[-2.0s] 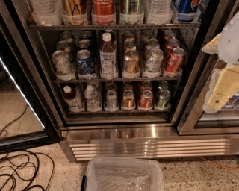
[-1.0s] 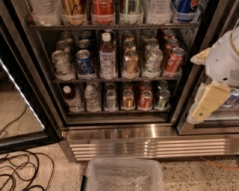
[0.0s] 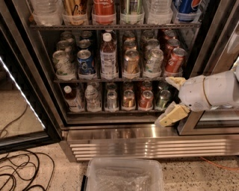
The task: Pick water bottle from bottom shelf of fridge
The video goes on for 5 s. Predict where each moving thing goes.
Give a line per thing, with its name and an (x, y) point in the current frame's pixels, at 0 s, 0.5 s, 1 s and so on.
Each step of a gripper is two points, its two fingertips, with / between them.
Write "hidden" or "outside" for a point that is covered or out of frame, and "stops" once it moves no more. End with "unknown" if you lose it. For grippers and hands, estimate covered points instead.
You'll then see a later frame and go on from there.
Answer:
robot gripper: (156, 124)/(166, 79) (153, 127)/(164, 83) (143, 136)/(156, 93) (128, 142)/(145, 100) (113, 147)/(134, 107) (99, 150)/(124, 112) (89, 147)/(116, 112) (91, 144)/(121, 111) (88, 143)/(120, 113) (84, 140)/(118, 115) (82, 136)/(116, 113)

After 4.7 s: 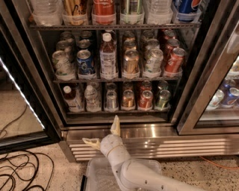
robot gripper: (83, 140)/(117, 115) (81, 134)/(116, 112) (84, 125)/(111, 110) (88, 116)/(105, 108) (89, 111)/(101, 108) (88, 110)/(100, 107) (85, 109)/(100, 105) (84, 107)/(100, 103) (83, 104)/(102, 100) (82, 101)/(102, 96) (82, 98)/(102, 94)

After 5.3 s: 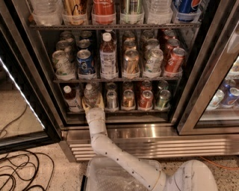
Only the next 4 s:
clear water bottle: (91, 97) (92, 98) (92, 102) (92, 103) (92, 103) (92, 105) (93, 109) (103, 118) (114, 126)
clear water bottle: (94, 89) (94, 89) (94, 89) (94, 89) (94, 89) (93, 91) (92, 100) stops
robot gripper: (83, 98)/(100, 94) (84, 99)/(100, 95) (85, 102)/(100, 97) (85, 102)/(100, 97) (85, 103)/(99, 97) (84, 106)/(99, 98) (83, 106)/(99, 100) (91, 118)/(108, 111) (99, 131)/(118, 122)

